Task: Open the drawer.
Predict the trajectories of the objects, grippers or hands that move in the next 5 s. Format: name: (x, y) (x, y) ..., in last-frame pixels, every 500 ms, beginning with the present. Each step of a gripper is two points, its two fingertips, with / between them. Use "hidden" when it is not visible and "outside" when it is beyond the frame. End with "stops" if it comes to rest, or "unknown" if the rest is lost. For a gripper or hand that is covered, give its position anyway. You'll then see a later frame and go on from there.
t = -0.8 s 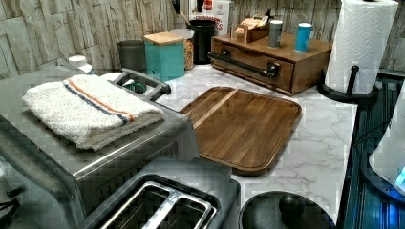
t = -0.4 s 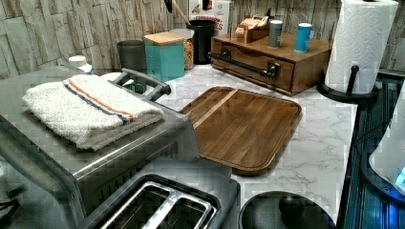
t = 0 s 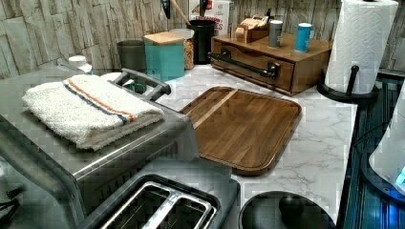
robot gripper: (168, 18)/(202, 16) (182, 20)/(208, 18) (203, 28)/(227, 23) (223, 36)/(246, 29) (224, 46)/(246, 38) (225, 55)/(246, 46) (226, 65)/(246, 54) (227, 72)/(247, 61) (227, 79)/(248, 68) (224, 83)/(245, 72) (219, 86)/(240, 74)

